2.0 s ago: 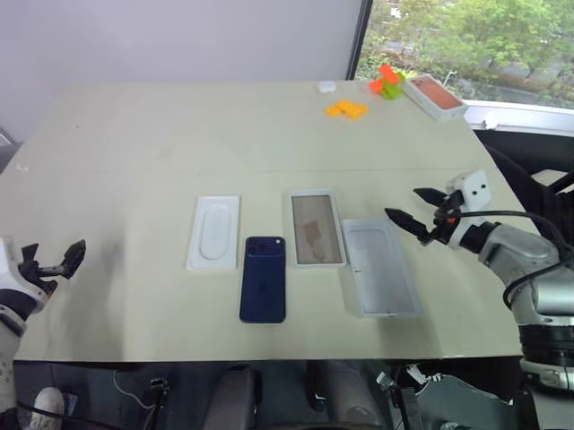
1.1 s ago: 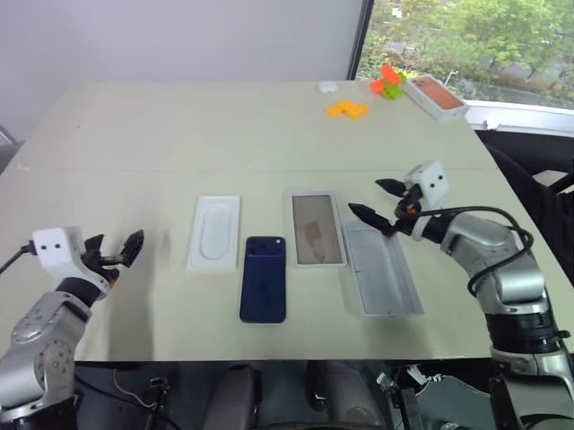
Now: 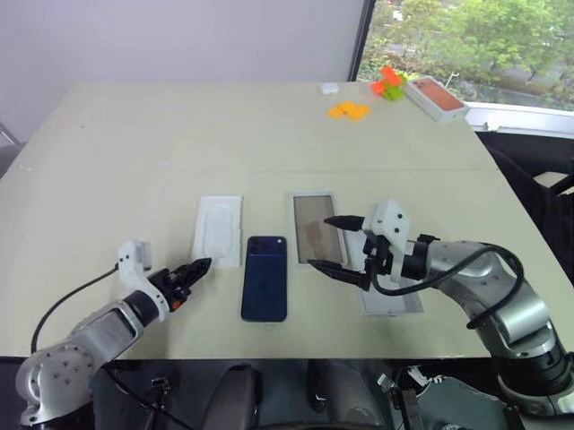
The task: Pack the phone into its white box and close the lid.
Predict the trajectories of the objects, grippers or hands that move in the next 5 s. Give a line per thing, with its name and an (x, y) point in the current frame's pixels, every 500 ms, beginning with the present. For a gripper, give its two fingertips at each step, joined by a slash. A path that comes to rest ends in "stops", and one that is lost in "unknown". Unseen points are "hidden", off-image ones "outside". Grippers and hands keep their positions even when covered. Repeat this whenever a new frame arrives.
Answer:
white insert tray: (217, 231) (205, 209) (219, 193) (287, 209) (319, 220) (323, 221) (322, 223) (325, 224) (330, 223) (323, 228) (323, 227)
left gripper: (212, 259)/(207, 262) (201, 252)/(197, 256) (215, 235)/(212, 239) (275, 243)/(272, 247) (304, 250)/(301, 254) (310, 250)/(306, 253) (311, 248)/(307, 252) (313, 247)/(309, 252) (317, 246)/(314, 252) (311, 236)/(297, 247) (280, 240)/(262, 242)
right gripper: (308, 261)/(324, 220) (307, 262)/(322, 220) (318, 261)/(333, 219) (345, 260)/(360, 219) (353, 259)/(368, 218) (347, 257)/(360, 215) (346, 255)/(360, 213) (346, 254)/(360, 212) (348, 255)/(363, 216) (350, 257)/(365, 217) (335, 238)/(344, 215)

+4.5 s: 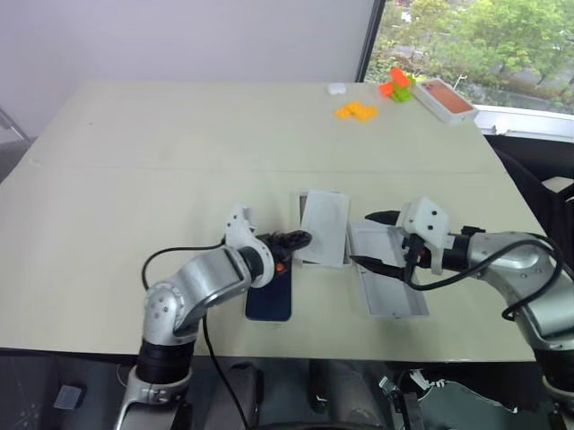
white box lid: (387, 269) (387, 269) (387, 269) (387, 269) (387, 269) (384, 267) (381, 265) (379, 263) stops
left gripper: (311, 236)/(297, 247) (280, 240)/(262, 242) (248, 243)/(227, 236) (244, 241)/(222, 232) (248, 241)/(226, 232) (256, 240)/(234, 231) (258, 253)/(237, 240) (261, 266)/(240, 248) (264, 277)/(243, 255) stops
right gripper: (350, 257)/(365, 217) (335, 238)/(344, 215) (320, 219)/(323, 213) (317, 216)/(318, 213) (321, 215)/(323, 212) (317, 210)/(318, 207) (315, 221)/(317, 219) (313, 233)/(315, 231) (311, 242)/(313, 239) (311, 241)/(313, 238) (318, 225)/(320, 222)

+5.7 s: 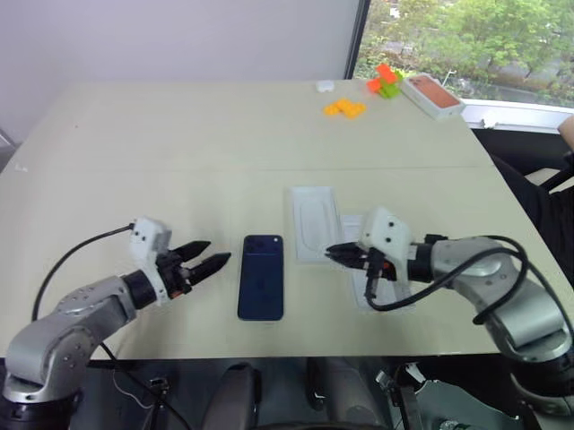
dark blue phone: (262, 277) (262, 277) (262, 277) (262, 277) (261, 276) (260, 274) (260, 272) (262, 271) (263, 269) (265, 264) (263, 272)
left gripper: (231, 254)/(211, 242) (232, 258)/(211, 254) (242, 266)/(225, 268) (252, 273)/(239, 282) (256, 267)/(240, 278) (258, 262)/(241, 274) (260, 257)/(242, 271) (261, 256)/(243, 269) (262, 254)/(245, 267) (263, 247)/(248, 261) (261, 264)/(246, 276)
right gripper: (325, 254)/(326, 249) (304, 268)/(308, 255) (294, 271)/(296, 263) (284, 273)/(285, 271) (281, 270)/(282, 267) (280, 267)/(281, 265) (279, 265)/(280, 262) stops

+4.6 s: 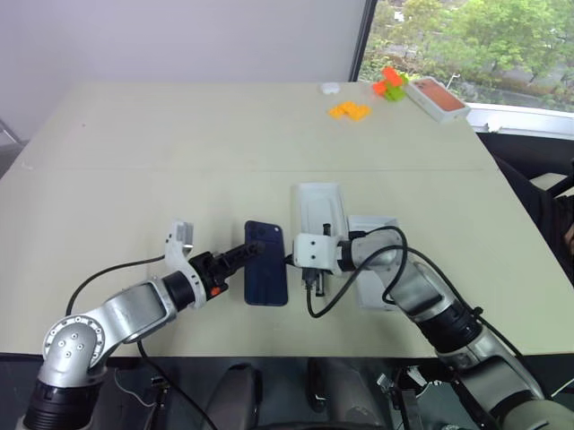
dark blue phone: (265, 263) (263, 274) (254, 272) (252, 272) (250, 273) (248, 276) (248, 274) (248, 269) (243, 240) (276, 211) (314, 210)
left gripper: (264, 245)/(249, 260) (260, 269)/(245, 279) (259, 261)/(243, 272) (271, 260)/(254, 272) (276, 262)/(258, 274) (256, 262)/(239, 275) (249, 264)/(237, 273) (243, 264)/(236, 271) (236, 237)/(231, 243) (269, 208)/(265, 214) (308, 206)/(303, 212)
right gripper: (284, 261)/(285, 258) (280, 262)/(281, 259) (274, 265)/(274, 262) (270, 266)/(271, 264) (268, 268)/(269, 265) (267, 269)/(268, 266) (267, 269)/(268, 266) (274, 264)/(275, 262) (298, 247)/(299, 245) (320, 249)/(322, 236) (336, 261)/(337, 242)

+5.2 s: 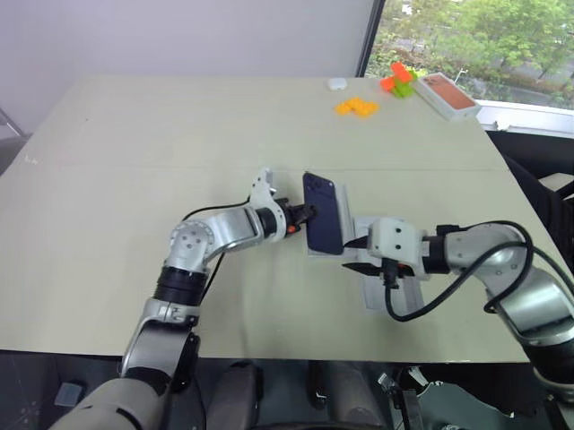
dark blue phone: (323, 213) (330, 212) (334, 218) (330, 219) (329, 220) (330, 220) (329, 220) (328, 221) (328, 222) (329, 224) (329, 246)
white box base: (329, 220) (331, 221) (331, 221) (331, 221) (331, 221) (331, 221) (330, 221) (328, 222) (328, 223) (329, 225) (329, 247)
left gripper: (317, 210)/(313, 215) (326, 208)/(322, 213) (330, 212)/(325, 218) (329, 208)/(317, 217) (324, 201)/(305, 213) (283, 196)/(265, 208) (260, 219)/(242, 217) (265, 249)/(244, 229) (272, 268)/(254, 242) (277, 282)/(261, 254) (272, 277)/(255, 249)
right gripper: (342, 264)/(343, 245) (348, 261)/(352, 243) (358, 265)/(363, 248) (359, 265)/(364, 248) (357, 263)/(363, 246) (355, 256)/(360, 238) (350, 254)/(355, 236) (344, 262)/(348, 246) (342, 262)/(345, 253) (340, 262)/(342, 260) (340, 290)/(342, 288)

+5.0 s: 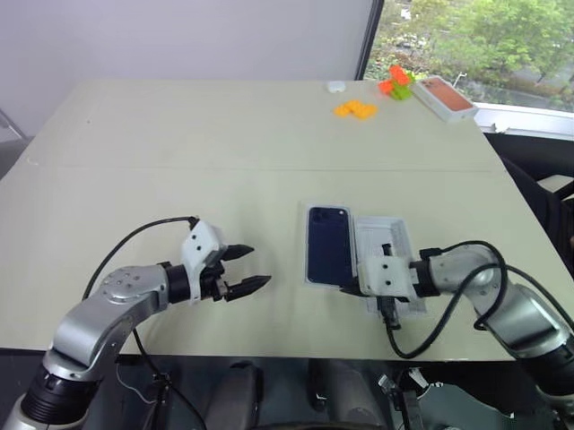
dark blue phone: (329, 246) (328, 261) (327, 262) (327, 262) (324, 262) stops
white box base: (329, 247) (328, 262) (328, 262) (328, 262) (325, 262) stops
white box lid: (388, 263) (388, 263) (388, 263) (388, 263) (384, 262) (387, 256) (368, 224) (281, 197) (265, 242) (282, 245) (298, 249)
left gripper: (272, 277)/(255, 249) (272, 277)/(255, 249) (276, 276)/(258, 248) (280, 288)/(266, 255) (281, 289)/(267, 256) (282, 292)/(270, 258) (269, 281)/(255, 249) (231, 254)/(213, 229) (239, 253)/(221, 227) (262, 253)/(246, 224) (299, 260)/(284, 227)
right gripper: (340, 290)/(342, 288) (346, 300)/(348, 293) (366, 259)/(378, 234) (352, 254)/(370, 239) (351, 262)/(369, 252) (356, 265)/(360, 259) (341, 229)/(343, 227) (270, 194)/(274, 198) (259, 223)/(264, 228) (292, 216)/(303, 222) (338, 221)/(355, 210)

